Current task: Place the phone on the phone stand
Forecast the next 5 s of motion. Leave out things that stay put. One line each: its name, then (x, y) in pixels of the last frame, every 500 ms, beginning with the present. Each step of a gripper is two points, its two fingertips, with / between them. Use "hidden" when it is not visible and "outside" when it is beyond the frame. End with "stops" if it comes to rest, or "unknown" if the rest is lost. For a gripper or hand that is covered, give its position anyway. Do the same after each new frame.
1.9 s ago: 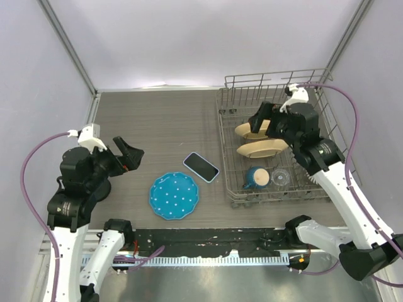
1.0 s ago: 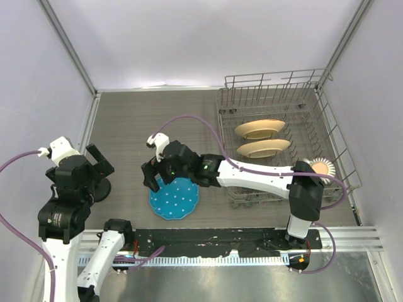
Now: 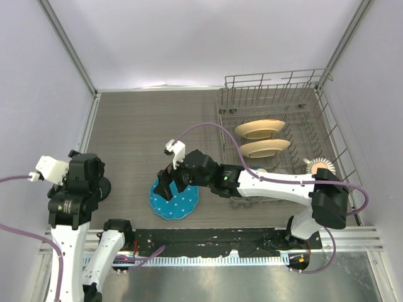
black phone stand: (96, 182) (96, 182) (96, 182) (96, 182) (96, 180) (109, 170) (132, 157) (139, 155) stops
robot's left gripper: (77, 188)/(90, 163) (77, 190)/(83, 164) (73, 187)/(75, 168) (73, 181)/(74, 171) (72, 178)/(73, 175) (87, 166)/(87, 164) (112, 146)/(113, 144) (121, 144)/(122, 143) (118, 166)/(133, 151) (123, 163)/(140, 153) (127, 166)/(145, 158)
robot's right gripper: (155, 191)/(169, 175) (163, 193)/(178, 176) (166, 190)/(181, 174) (167, 188)/(183, 172) (171, 183)/(187, 168) (172, 184)/(189, 169) (173, 183)/(190, 168) (177, 184)/(195, 169) (184, 174)/(201, 160) (195, 168)/(210, 155) (194, 171)/(207, 158)

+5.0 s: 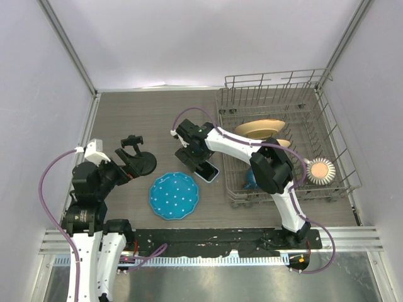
phone in light blue case: (201, 167) (201, 167) (200, 167) (199, 161) (191, 154) (182, 163) (180, 170) (180, 177) (182, 184) (182, 188) (180, 184)
robot's left gripper: (127, 166)/(145, 158) (128, 166)/(146, 158) (128, 166)/(146, 158) (129, 166)/(146, 158) (144, 164)/(157, 157) (161, 162)/(171, 158) (167, 161)/(167, 160) (167, 168)/(168, 168) (171, 171)/(172, 171) (174, 176)/(174, 177) (160, 165)/(171, 170)
robot's right gripper: (194, 171)/(208, 158) (193, 172)/(207, 159) (194, 173)/(206, 162) (192, 166)/(205, 155) (183, 152)/(198, 142) (172, 175)/(185, 161) (170, 176)/(183, 161) (182, 176)/(191, 164) (178, 189)/(183, 180) (178, 197)/(178, 196) (176, 189)/(177, 187)

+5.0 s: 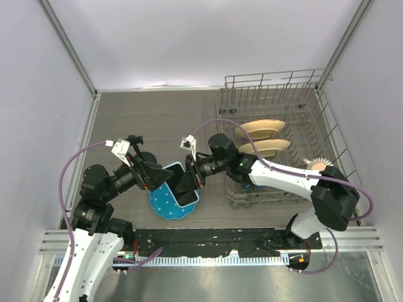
phone in light blue case: (180, 184) (176, 178) (174, 179) (172, 182) (164, 174) (160, 164) (172, 157) (184, 168) (188, 185) (186, 186) (178, 174)
robot's left gripper: (161, 166)/(172, 171) (158, 166)/(168, 169) (169, 164)/(171, 167) (169, 167)/(171, 168) (160, 160)/(162, 160) (153, 148)/(154, 147) (138, 160)/(148, 155) (138, 163)/(155, 164) (170, 167)/(177, 175) (180, 178)/(183, 183) (181, 179)/(181, 180)
robot's right gripper: (176, 190)/(177, 188) (173, 183)/(173, 181) (171, 184)/(170, 182) (166, 190)/(165, 188) (162, 184)/(162, 177) (163, 168)/(163, 168) (168, 166)/(168, 167) (187, 163)/(189, 162) (195, 192)/(195, 190) (190, 186)/(190, 184) (187, 181)/(187, 177)

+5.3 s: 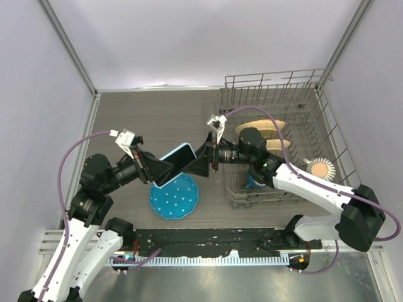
phone in light blue case: (173, 165) (163, 151) (163, 150) (169, 157) (178, 168) (184, 177) (182, 177) (150, 179) (119, 181) (91, 183) (95, 184)
robot's left gripper: (171, 163)/(172, 164) (160, 149)/(161, 149) (160, 150)/(161, 150) (156, 158)/(165, 153) (167, 160)/(175, 160) (177, 160)/(180, 161) (179, 161)/(180, 161) (122, 150)/(124, 150) (79, 166)/(81, 165) (79, 174)/(82, 172) (84, 174)/(87, 173)
robot's right gripper: (183, 169)/(187, 159) (174, 152)/(175, 151) (167, 148)/(168, 149) (169, 146)/(169, 146) (181, 162)/(181, 161) (184, 171)/(184, 169) (182, 171)/(181, 169) (176, 152)/(183, 146) (142, 145)/(157, 140) (138, 145)/(147, 141) (141, 141)/(144, 139)

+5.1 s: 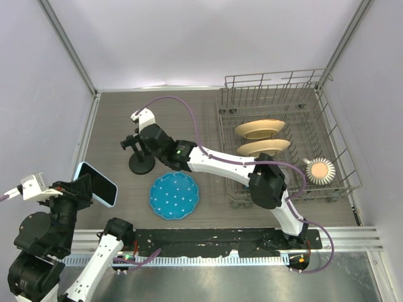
phone in light blue case: (96, 184) (129, 171) (151, 143) (156, 133) (139, 140) (127, 152) (128, 154) (130, 156) (135, 155) (155, 146) (175, 137)
black phone stand: (139, 155) (144, 157) (163, 154) (163, 154) (164, 155) stops
robot's left gripper: (85, 174)/(88, 173) (125, 161)/(128, 161) (144, 128)/(146, 129) (160, 118)/(163, 120) (134, 128)/(137, 129) (119, 141)/(122, 141) (121, 143)/(124, 143) (123, 144)/(126, 144) (125, 144)/(128, 144) (159, 133)/(161, 134) (180, 128)/(181, 130)
robot's right gripper: (141, 140)/(143, 139) (150, 140)/(151, 139) (165, 134)/(166, 133) (171, 133)/(172, 132) (170, 136)/(171, 134) (169, 138)/(173, 133) (166, 135)/(171, 129) (165, 137)/(170, 132) (165, 133)/(165, 132) stops

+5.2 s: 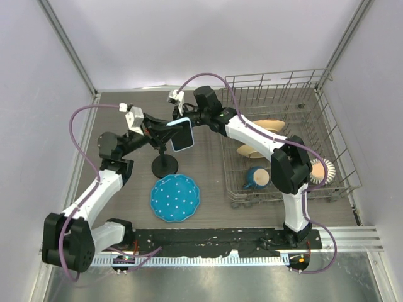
phone in light blue case: (181, 135) (179, 133) (178, 133) (176, 133) (172, 133) (164, 130) (157, 127) stops
black phone stand: (164, 159) (164, 158) (164, 158) (164, 157) (161, 156) (156, 151) (155, 147) (154, 146) (155, 145) stops
robot's left gripper: (179, 123)/(181, 126) (175, 121)/(176, 123) (176, 122)/(177, 124) (175, 122)/(176, 124) (172, 120)/(172, 121) (157, 114)/(160, 115) (152, 115)/(155, 116) (154, 115)/(157, 116) (153, 114)/(156, 115) (150, 114)/(153, 115) (156, 117)/(159, 118)
robot's right gripper: (166, 135)/(166, 134) (166, 131)/(167, 130) (168, 130)/(168, 129) (167, 130)/(167, 129) (167, 128)/(167, 127) (169, 120)/(170, 119) (165, 122)/(166, 122) (166, 124)/(167, 123) (165, 121)/(166, 121) (172, 120)/(174, 120) (181, 123)/(185, 119)

